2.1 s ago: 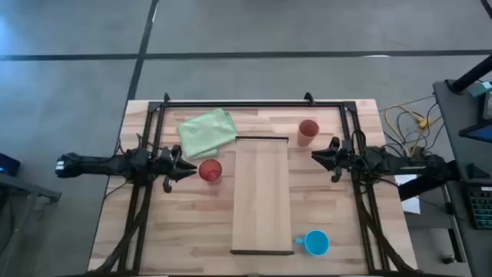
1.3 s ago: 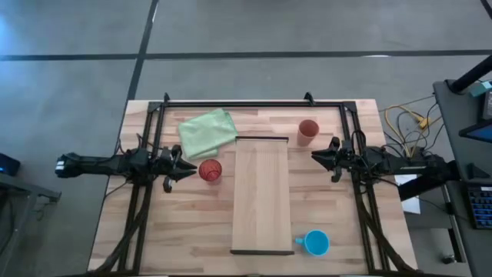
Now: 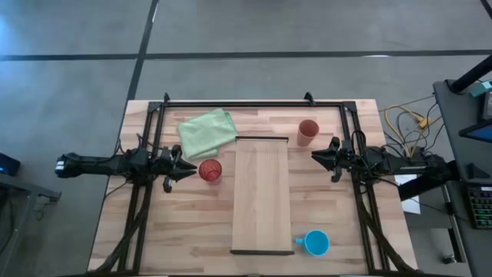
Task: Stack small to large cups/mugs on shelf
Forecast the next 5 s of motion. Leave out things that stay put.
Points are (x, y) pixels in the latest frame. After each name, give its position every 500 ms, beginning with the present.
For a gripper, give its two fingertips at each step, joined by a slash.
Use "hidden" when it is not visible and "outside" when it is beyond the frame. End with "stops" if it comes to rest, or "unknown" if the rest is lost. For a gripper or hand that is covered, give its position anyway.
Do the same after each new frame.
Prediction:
robot's left gripper: (197, 170)/(197, 173) (197, 170)/(197, 173) (197, 165)/(197, 169) (193, 157)/(192, 161) (194, 141)/(194, 146) (194, 124)/(193, 127) (219, 130)/(218, 134) (211, 127)/(210, 131) (205, 130)/(203, 134) (202, 132)/(200, 137) (201, 134)/(198, 138)
robot's right gripper: (311, 155)/(311, 153) (311, 160)/(311, 157) (321, 152)/(320, 150) (319, 140)/(318, 138) (302, 135)/(303, 132) (288, 131)/(289, 127) (284, 154)/(285, 151) (327, 195)/(328, 192) (331, 229)/(333, 225) (326, 235)/(327, 232) (328, 237)/(329, 233)

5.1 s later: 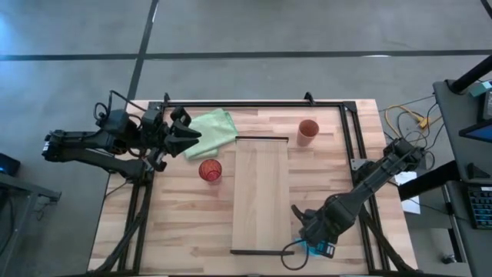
blue mug: (314, 242) (314, 242) (314, 242) (315, 242) (312, 241) (308, 240) (309, 241) (313, 236) (317, 213) (301, 156) (288, 182)
robot's left gripper: (200, 134)/(198, 138) (202, 134)/(200, 139) (202, 134)/(200, 139) (202, 134)/(200, 139) (202, 134)/(200, 139) (202, 134)/(200, 139) (202, 134)/(200, 139) (202, 134)/(200, 139) (202, 134)/(200, 139) (207, 136)/(205, 140) (210, 131)/(209, 135)
robot's right gripper: (328, 237)/(329, 233) (322, 233)/(323, 229) (320, 233)/(322, 229) (319, 234)/(320, 231) (319, 234)/(320, 230) (317, 235)/(319, 231) (314, 237)/(316, 233) (317, 231)/(317, 230) (323, 207)/(323, 207) (314, 151)/(314, 151) (298, 172)/(298, 172)

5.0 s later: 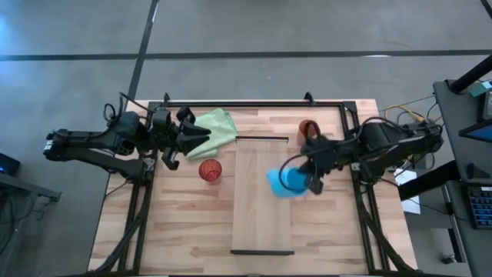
blue mug: (288, 182) (278, 198) (269, 214) (262, 226) (264, 227) stops
robot's left gripper: (210, 131)/(209, 135) (212, 128)/(211, 132) (212, 128)/(212, 133) (209, 128)/(208, 132) (209, 128)/(208, 133) (209, 128)/(208, 133) (214, 131)/(214, 134) (216, 140)/(217, 143) (209, 155)/(211, 158) (217, 172)/(219, 175) (218, 175)/(221, 178)
robot's right gripper: (298, 172)/(298, 172) (283, 196)/(283, 196) (272, 203)/(272, 203) (269, 213)/(269, 213) (270, 214)/(270, 213) (270, 215)/(270, 211) (267, 207)/(267, 203) (280, 177)/(281, 173) (285, 161)/(285, 157) stops

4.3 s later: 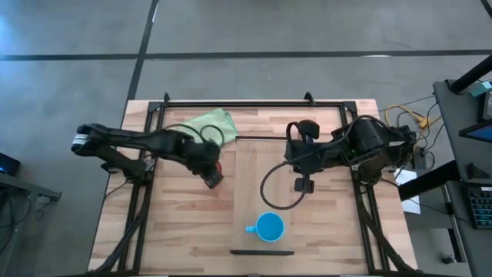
translucent red cup: (211, 172) (211, 172) (211, 172) (212, 172) hidden (231, 165) (251, 182) (257, 185) (259, 185) stops
robot's left gripper: (215, 170)/(217, 173) (218, 174)/(221, 177) (219, 176)/(221, 179) (219, 178)/(219, 178) (210, 163)/(210, 163) (232, 168)/(232, 168) (248, 191)/(248, 191) (251, 193)/(251, 193) (253, 194)/(253, 195) (261, 194)/(261, 197) (262, 194)/(262, 197)
robot's right gripper: (285, 160)/(285, 156) (285, 160)/(285, 157) (285, 160)/(285, 157) (285, 160)/(285, 157) (285, 160)/(285, 157) (289, 148)/(289, 145) (297, 143)/(297, 140) (298, 142)/(299, 139) (298, 142)/(299, 139) (298, 142)/(299, 139) (303, 142)/(304, 139)

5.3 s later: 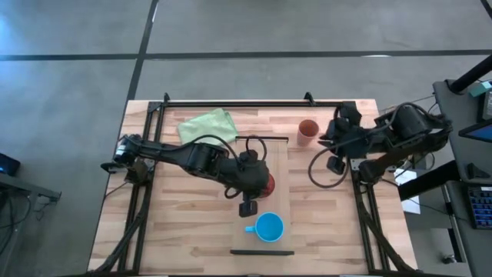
pink cup: (307, 132) (307, 132) (307, 132) (307, 132) (307, 132) (307, 132) (307, 132) (307, 133) (307, 133) (308, 129) (311, 120)
robot's left gripper: (268, 190)/(268, 193) (275, 187)/(275, 190) (277, 177)/(278, 180) stops
robot's right gripper: (318, 141)/(319, 138) (329, 136)/(331, 134) (318, 130)/(319, 128) (309, 134)/(310, 133) (303, 134)/(304, 132) (305, 134)/(306, 133) (306, 137)/(307, 135) (304, 134)/(305, 132) (304, 137)/(304, 136) (305, 138)/(306, 136) (309, 133)/(309, 133)

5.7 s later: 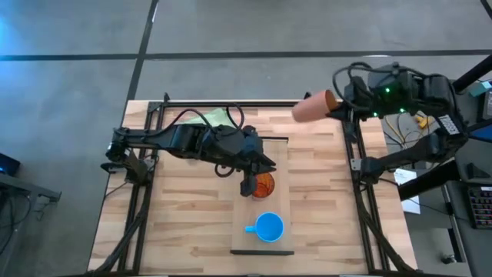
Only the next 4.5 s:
pink cup: (314, 107) (295, 123) (275, 140) (267, 148) stops
robot's left gripper: (275, 165)/(276, 168) (258, 156)/(259, 158) (252, 155)/(253, 157) (249, 155)/(251, 158) (246, 153)/(248, 156) (246, 153)/(247, 156) (247, 153)/(248, 155) (247, 153)/(248, 155) (247, 153)/(248, 156) (247, 158)/(248, 161)
robot's right gripper: (325, 114)/(325, 114) (297, 143)/(297, 143) (275, 154)/(275, 154) (271, 154)/(271, 154) (273, 155)/(273, 155) (273, 153)/(273, 153) (273, 154)/(273, 154) (274, 155)/(274, 155) (272, 156)/(272, 152) (271, 155)/(271, 150)

